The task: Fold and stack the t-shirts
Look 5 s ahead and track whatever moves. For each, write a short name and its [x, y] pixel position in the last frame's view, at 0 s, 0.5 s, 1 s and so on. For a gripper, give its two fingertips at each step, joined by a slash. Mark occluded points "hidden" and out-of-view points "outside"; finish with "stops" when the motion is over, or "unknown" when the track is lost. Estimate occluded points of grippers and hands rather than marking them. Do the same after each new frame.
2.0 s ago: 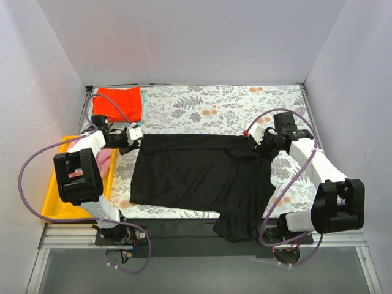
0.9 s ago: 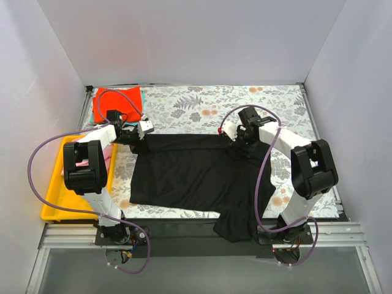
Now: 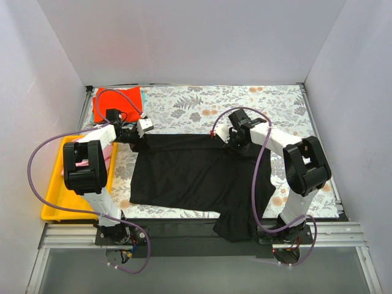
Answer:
robot's left gripper: [149, 143]/[151, 148] [149, 143]/[151, 147] [149, 143]/[151, 147] [149, 143]/[151, 147] [149, 143]/[151, 147] [149, 143]/[150, 147] [149, 139]/[151, 143] [150, 148]/[150, 151] [147, 150]/[148, 154] stops
robot's right gripper: [237, 155]/[238, 153] [236, 157]/[237, 155] [232, 151]/[234, 148] [232, 157]/[233, 154] [230, 161]/[233, 157] [232, 158]/[232, 158] [231, 164]/[231, 163] [240, 160]/[242, 157] [259, 168]/[263, 164] [259, 175]/[263, 171] [258, 173]/[259, 171]

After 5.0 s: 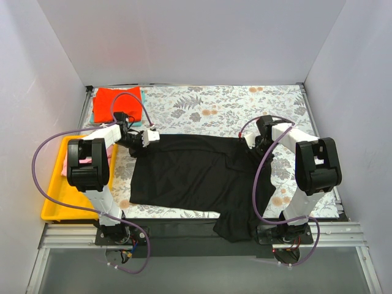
black t-shirt: [208, 176] [208, 177] [208, 177] [208, 177] [208, 178] [208, 178] [208, 177] [209, 171] [211, 160] [212, 154] [212, 154]
robot's left gripper: [147, 151]/[147, 156] [147, 153]/[147, 154] [146, 150]/[146, 151] [144, 148]/[144, 149] [143, 148]/[143, 149] [143, 137]/[144, 141] [153, 137]/[156, 139] [156, 129]/[159, 130] [156, 120]/[159, 121] [145, 122]/[156, 128] [147, 146]/[158, 154]
robot's right gripper: [257, 173]/[260, 171] [258, 171]/[258, 171] [260, 168]/[260, 168] [261, 168]/[261, 168] [261, 171]/[261, 171] [258, 156]/[263, 152] [256, 150]/[259, 148] [258, 137]/[261, 136] [255, 123]/[264, 117] [262, 153]/[270, 143] [259, 198]/[261, 189]

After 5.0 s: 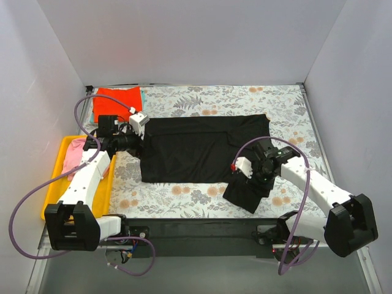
black t-shirt: [212, 154] [212, 154] [211, 154] [211, 153] [211, 153] [211, 153] [210, 150] [208, 145] [208, 142] stops
robot's left gripper: [147, 145]/[158, 153] [147, 147]/[158, 155] [148, 156]/[154, 164] [148, 176]/[149, 181] [146, 183]/[146, 186] [145, 182]/[146, 183] [145, 172]/[145, 173] [146, 153]/[147, 154] [147, 144]/[147, 145] [148, 140]/[148, 141] [148, 139]/[149, 140]
robot's right gripper: [258, 197]/[261, 187] [257, 202]/[260, 192] [259, 195]/[259, 195] [256, 190]/[256, 190] [258, 188]/[258, 188] [260, 189]/[260, 189] [261, 180]/[261, 180] [261, 157]/[261, 157] [257, 141]/[257, 141] [257, 135]/[257, 135] [256, 136]/[256, 136]

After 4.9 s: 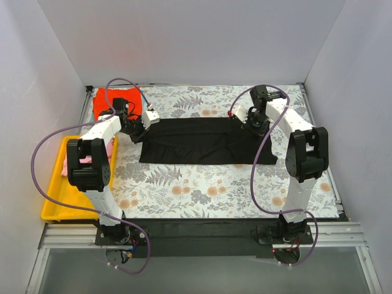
black t-shirt: [208, 141] [208, 140] [208, 140] [208, 140] [208, 140] [208, 140] [208, 140] [208, 140] [209, 139] [215, 135] [224, 130]
robot's left gripper: [148, 140]/[149, 141] [148, 134]/[149, 135] [148, 135]/[150, 138] [181, 118]/[187, 126] [227, 144]/[232, 152] [236, 145]/[240, 153] [238, 144]/[239, 145] [233, 126]/[234, 127] [223, 121]/[231, 130] [182, 98]/[193, 106] [184, 159]/[189, 168]
robot's right gripper: [256, 137]/[256, 137] [256, 130]/[256, 130] [254, 135]/[256, 130] [272, 139]/[277, 136] [271, 159]/[274, 158] [275, 160]/[275, 160] [275, 160]/[275, 160] [276, 160]/[276, 160] [276, 160]/[276, 160] [286, 135]/[286, 135] [287, 111]/[295, 108]

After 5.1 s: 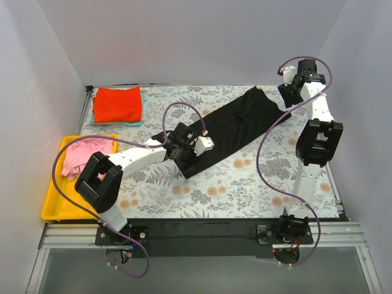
black t-shirt: [224, 130] [224, 137] [225, 150] [223, 156] [222, 157] [217, 155] [207, 150] stops
robot's left gripper: [187, 160]/[192, 170] [192, 169]/[193, 173] [204, 196]/[204, 198] [216, 144]/[220, 149] [190, 133]/[195, 134] [174, 128]/[179, 129] [161, 132]/[171, 133] [155, 101]/[170, 111] [176, 174]/[179, 191] [186, 194]/[184, 205] [187, 194]/[185, 205]
robot's right gripper: [287, 107]/[296, 103] [283, 109]/[292, 105] [280, 118]/[288, 115] [277, 125]/[281, 124] [261, 137]/[261, 137] [248, 126]/[248, 126] [220, 115]/[220, 114] [226, 80]/[234, 71] [229, 170]/[230, 158] [230, 195]/[228, 188] [231, 204]/[228, 196]

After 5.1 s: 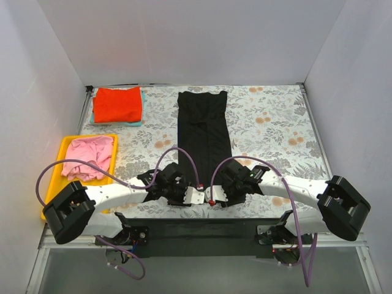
black t-shirt: [205, 148] [204, 148] [200, 151] [200, 142] [200, 139] stops
robot's left gripper: [187, 196]/[186, 203] [187, 198]/[186, 200] [190, 194]/[190, 196] [184, 158]/[184, 159] [180, 141]/[180, 142] [180, 139]/[180, 140] [179, 137]/[179, 141] [170, 124]/[174, 135] [179, 157]/[182, 168] [178, 164]/[180, 175] [179, 168]/[179, 170]
robot's right gripper: [230, 202]/[228, 197] [229, 198]/[229, 198] [224, 186]/[224, 186] [222, 154]/[222, 154] [218, 136]/[218, 136] [218, 133]/[218, 133] [217, 133]/[217, 132] [224, 121]/[223, 108] [225, 160]/[224, 155] [227, 168]/[226, 163] [228, 169]/[227, 162]

